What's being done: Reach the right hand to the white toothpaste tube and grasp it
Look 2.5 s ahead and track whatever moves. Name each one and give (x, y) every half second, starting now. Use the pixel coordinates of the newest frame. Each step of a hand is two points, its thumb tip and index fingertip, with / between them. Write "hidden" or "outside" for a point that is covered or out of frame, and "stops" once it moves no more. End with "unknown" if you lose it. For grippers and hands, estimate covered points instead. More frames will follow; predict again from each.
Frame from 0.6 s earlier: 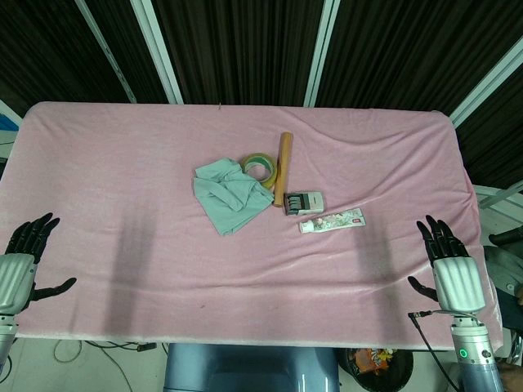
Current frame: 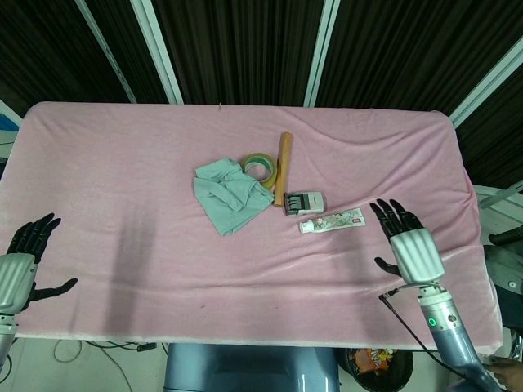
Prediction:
right robot hand: (375, 259)/(370, 203) (335, 244)/(321, 212) (326, 237)/(316, 210) (322, 234)/(316, 216) (316, 234)/(313, 218) (311, 234)/(311, 218)

